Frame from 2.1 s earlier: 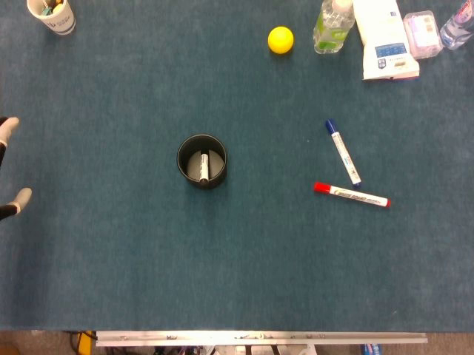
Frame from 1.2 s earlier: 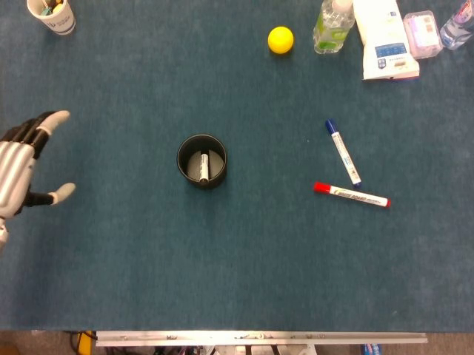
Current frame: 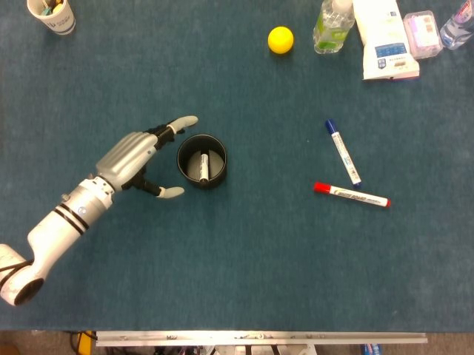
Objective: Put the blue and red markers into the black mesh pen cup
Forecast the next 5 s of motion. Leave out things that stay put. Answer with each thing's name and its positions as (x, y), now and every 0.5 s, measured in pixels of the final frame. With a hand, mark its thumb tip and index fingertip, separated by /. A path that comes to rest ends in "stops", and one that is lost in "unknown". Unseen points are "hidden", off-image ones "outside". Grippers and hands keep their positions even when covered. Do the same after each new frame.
black mesh pen cup: (202, 161) (202, 161) (203, 162) (207, 163) (206, 159) (198, 155) (189, 155) (185, 157) stops
black-capped marker: (204, 167) (204, 167) (205, 168) (208, 168) (208, 165) (201, 162) (191, 163) (188, 166) stops
left robot hand: (183, 190)/(196, 119) (195, 189)/(208, 120) (202, 187)/(215, 128) (207, 188)/(219, 136) (206, 185)/(218, 134) (197, 183)/(212, 130) (186, 185)/(203, 130) (183, 188)/(199, 132) stops
right robot hand: outside outside outside outside (470, 163)/(473, 127) (445, 165)/(440, 130) (398, 171)/(377, 135) (370, 175)/(349, 150) (361, 177)/(343, 159) (354, 175)/(337, 161) (350, 176)/(333, 161)

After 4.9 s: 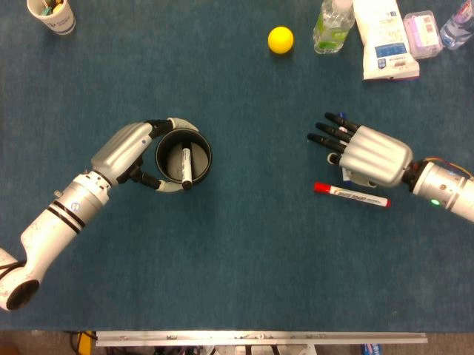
black mesh pen cup: (184, 157) (184, 158) (176, 155) (175, 155) (179, 152) (190, 148) (204, 149) (212, 149) (207, 146) (195, 145) (193, 147)
blue-capped marker: (344, 149) (346, 151) (344, 148) (351, 150) (343, 147) (308, 136) (252, 126) (210, 134) (192, 140) (187, 137) (186, 139)
black-capped marker: (187, 165) (186, 165) (179, 163) (179, 163) (182, 160) (193, 157) (206, 157) (214, 155) (211, 153) (203, 151) (201, 153)
left robot hand: (182, 186)/(198, 131) (182, 186)/(198, 132) (176, 184)/(190, 129) (175, 184)/(189, 129) (179, 181)/(193, 126) (190, 177)/(203, 122) (204, 176)/(218, 121) (212, 175)/(225, 120) (207, 174)/(220, 118) (196, 172)/(208, 117) (193, 175)/(206, 120)
right robot hand: (350, 176)/(333, 161) (355, 175)/(338, 159) (344, 173)/(327, 159) (339, 169)/(328, 158) (330, 162)/(323, 150) (295, 146)/(293, 133) (241, 134)/(239, 118) (200, 138)/(189, 109) (219, 144)/(198, 98) (303, 146)/(293, 108) (337, 171)/(335, 145)

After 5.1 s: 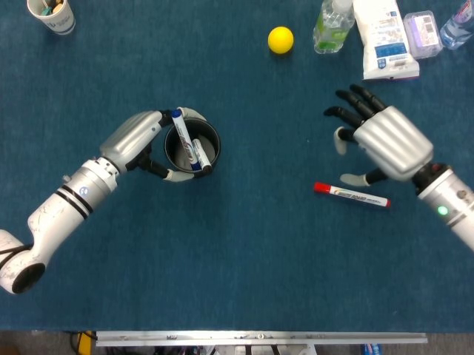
black mesh pen cup: (193, 147) (191, 149) (188, 148) (184, 147) (183, 146) (183, 146) (184, 147) (183, 146) (184, 147) (185, 147) (194, 148)
blue-capped marker: (186, 140) (184, 141) (181, 141) (177, 140) (176, 139) (177, 139) (177, 140) (176, 139) (177, 140) (178, 140) (187, 141)
red-capped marker: (352, 195) (352, 195) (352, 195) (352, 195) (350, 195) (350, 196) (349, 196) (349, 197) (350, 197) (339, 186) (308, 165)
right robot hand: (341, 177)/(341, 153) (337, 195)/(341, 176) (328, 191)/(333, 177) (323, 190)/(321, 179) (324, 197)/(317, 180) (328, 203)/(319, 181) (328, 200)/(321, 181) (325, 200)/(318, 183) (325, 202)/(320, 186) (317, 189)/(316, 175) (289, 166)/(290, 151)

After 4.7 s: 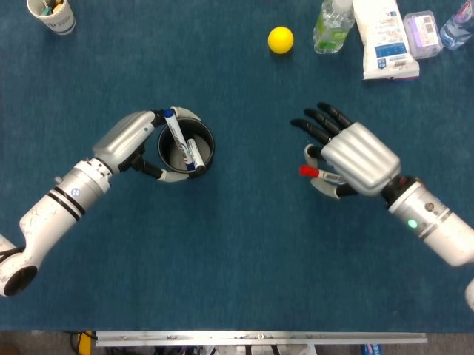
black mesh pen cup: (186, 146) (200, 149) (214, 157) (227, 159) (232, 157) (212, 153) (195, 151) (182, 152) (179, 153) (175, 152) (173, 152)
blue-capped marker: (179, 140) (192, 142) (206, 148) (219, 150) (224, 149) (211, 142) (193, 141) (181, 143) (179, 144) (175, 142) (173, 141)
red-capped marker: (333, 178) (292, 156) (249, 138) (221, 137) (204, 144) (206, 163) (189, 161) (177, 163) (173, 165) (169, 160) (167, 158)
black-capped marker: (195, 153) (208, 157) (222, 163) (234, 165) (241, 163) (221, 159) (204, 158) (191, 160) (188, 158) (184, 157) (182, 157)
left robot hand: (187, 176)/(201, 121) (200, 179)/(214, 123) (213, 185)/(225, 128) (225, 187)/(236, 129) (231, 186)/(241, 126) (210, 180)/(225, 124) (193, 177)/(206, 124) (180, 178)/(191, 126) (176, 178)/(190, 123) (168, 178)/(182, 116) (146, 168)/(158, 102)
right robot hand: (312, 180)/(313, 166) (273, 157)/(274, 141) (231, 138)/(233, 121) (203, 137)/(204, 120) (188, 148)/(185, 123) (224, 146)/(193, 78) (327, 131)/(304, 68) (353, 127)/(335, 64) (362, 126)/(346, 62) (373, 124)/(361, 66) (392, 130)/(383, 75)

